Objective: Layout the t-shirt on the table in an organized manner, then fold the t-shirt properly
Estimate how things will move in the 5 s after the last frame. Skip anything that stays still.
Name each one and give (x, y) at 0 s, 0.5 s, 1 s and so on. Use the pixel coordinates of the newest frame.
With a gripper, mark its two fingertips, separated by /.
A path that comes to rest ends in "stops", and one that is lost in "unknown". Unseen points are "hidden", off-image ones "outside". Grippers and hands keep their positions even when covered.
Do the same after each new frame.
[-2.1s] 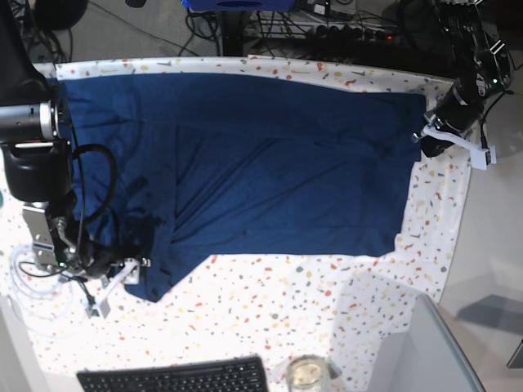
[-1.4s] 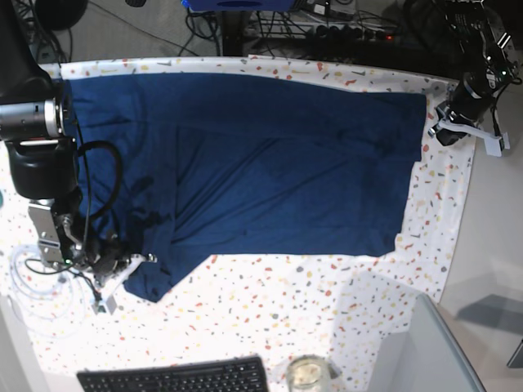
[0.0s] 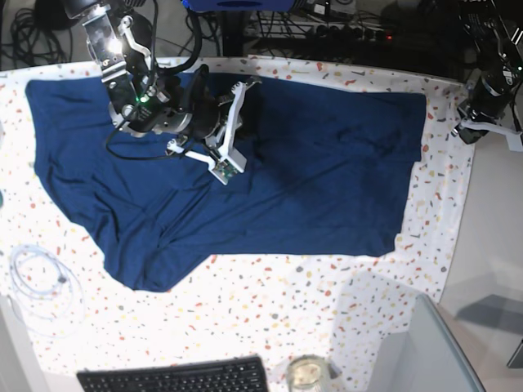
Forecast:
robot's left gripper: (464, 142)/(464, 142) (503, 116)/(503, 117) (503, 107)/(503, 108) (504, 107)/(503, 107) (505, 100)/(505, 100) (507, 98)/(507, 99) (506, 101)/(506, 101) (451, 151)/(451, 152) (350, 157)/(350, 157) (361, 143)/(360, 143) (360, 141)/(360, 141)
robot's right gripper: (251, 137)/(250, 137) (247, 180)/(214, 194) (237, 185)/(207, 194) (240, 189)/(238, 190) (365, 157)/(363, 159) (366, 164)/(365, 166) (404, 122)/(380, 169) (90, 271)/(82, 268) (134, 283)/(104, 274) (118, 276)/(95, 268) (105, 281)/(105, 281)

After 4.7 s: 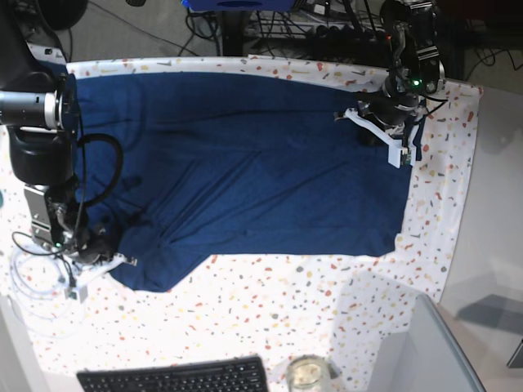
robot's left gripper: (361, 143)/(360, 143) (361, 140)/(360, 140) (365, 139)/(365, 139) (365, 137)/(365, 137) (365, 137)/(365, 137) (369, 137)/(368, 137) (368, 137)/(368, 137) (369, 139)/(368, 139) (369, 138)/(368, 138) (369, 138)/(368, 138) (374, 146)/(374, 146)
robot's right gripper: (107, 270)/(106, 269) (105, 285)/(105, 285) (151, 187)/(145, 186) (174, 276)/(141, 272) (171, 274)/(147, 275) (151, 301)/(150, 301) (120, 337)/(119, 337) (106, 361)/(105, 361) (104, 373)/(103, 373) (134, 299)/(115, 296) (205, 297)/(171, 304)

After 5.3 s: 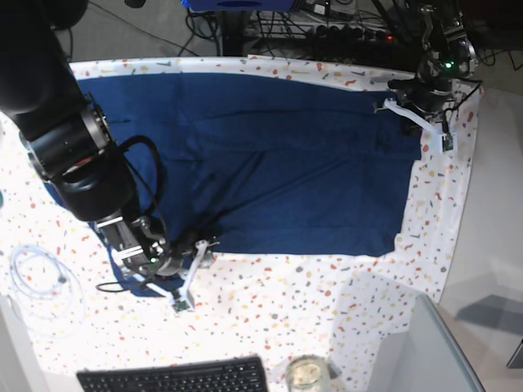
robot's left gripper: (403, 134)/(403, 134) (408, 134)/(408, 134) (408, 132)/(407, 132) (408, 132)/(407, 132) (407, 128)/(407, 128) (407, 128)/(407, 128) (415, 147)/(415, 147) (417, 186)/(417, 186) (386, 167)/(385, 168) (389, 165)/(389, 165) (411, 211)/(411, 211)
robot's right gripper: (200, 269)/(169, 278) (197, 262)/(183, 266) (202, 286)/(201, 286) (187, 270)/(169, 274) (184, 274)/(184, 274) (164, 343)/(163, 343) (143, 372)/(108, 372) (83, 265)/(54, 262) (65, 215)/(64, 215) (45, 208)/(44, 207) (51, 248)/(38, 246)

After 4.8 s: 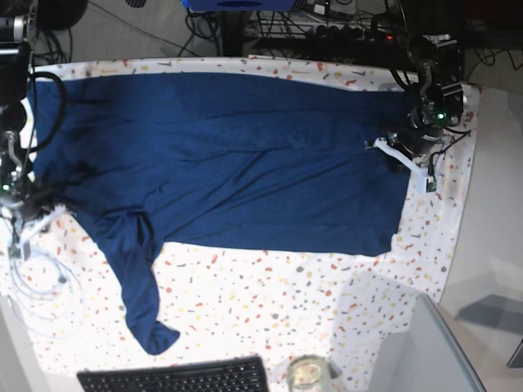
dark blue t-shirt: (217, 170) (217, 170) (217, 170) (217, 170) (217, 170) (217, 170) (217, 170) (218, 167) (220, 161) (223, 154) (222, 150)
robot's left gripper: (391, 169)/(390, 169) (412, 240)/(403, 242) (398, 240)/(373, 243) (385, 240)/(384, 240) (386, 240)/(385, 240) (385, 240)/(384, 240) (385, 240)/(384, 240) (385, 247)/(384, 247) (400, 227)/(399, 227) (421, 215)/(420, 215) (408, 183)/(407, 183)
robot's right gripper: (44, 232)/(43, 231) (62, 256)/(38, 251) (85, 241)/(52, 237) (99, 233)/(72, 230) (74, 237)/(73, 237) (90, 228)/(65, 225) (75, 232)/(74, 232) (73, 233)/(73, 233) (61, 223)/(61, 223) (67, 191)/(66, 191) (66, 156)/(66, 156)

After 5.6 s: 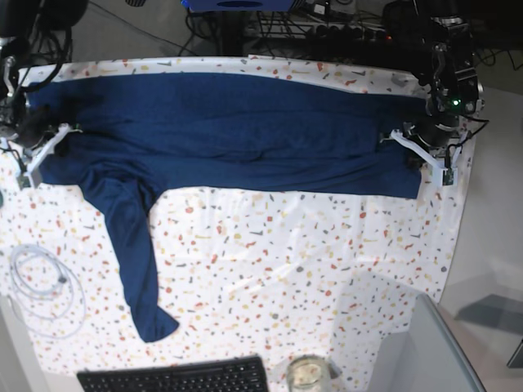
dark blue t-shirt: (220, 145) (218, 142) (218, 140) (218, 140) (218, 140) (218, 140) (218, 137) (219, 131) stops
robot's left gripper: (408, 165)/(407, 165) (409, 171)/(408, 172) (419, 167)/(418, 167) (416, 160)/(415, 160) (466, 162)/(433, 172) (474, 146)/(439, 157) (473, 140)/(439, 151) (470, 149)/(437, 161) (475, 147)/(442, 159) (476, 148)/(443, 160) (514, 105)/(514, 105)
robot's right gripper: (62, 157)/(62, 157) (50, 165)/(49, 165) (51, 164)/(51, 164) (47, 179)/(29, 178) (115, 263)/(91, 262) (120, 247)/(100, 246) (114, 250)/(113, 250) (169, 185)/(169, 185) (232, 135)/(232, 135) (239, 129)/(213, 148) (166, 241)/(141, 242)

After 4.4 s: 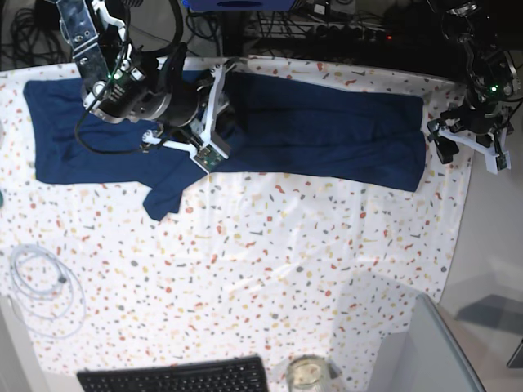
robot's left gripper: (476, 148)/(443, 160) (508, 118)/(508, 118) (509, 89)/(509, 89) (497, 84)/(497, 84) (493, 77)/(493, 77) (487, 70)/(487, 70) (475, 74)/(475, 74) (470, 75)/(470, 75) (475, 79)/(475, 79) (476, 87)/(476, 87) (477, 84)/(477, 84)
robot's right gripper: (236, 123)/(224, 133) (173, 236)/(148, 240) (163, 219)/(138, 217) (248, 218)/(247, 219) (369, 165)/(368, 166) (387, 165)/(387, 166) (416, 136)/(415, 137) (412, 154)/(403, 169) (257, 253)/(223, 261) (176, 215)/(147, 213) (178, 206)/(161, 206)

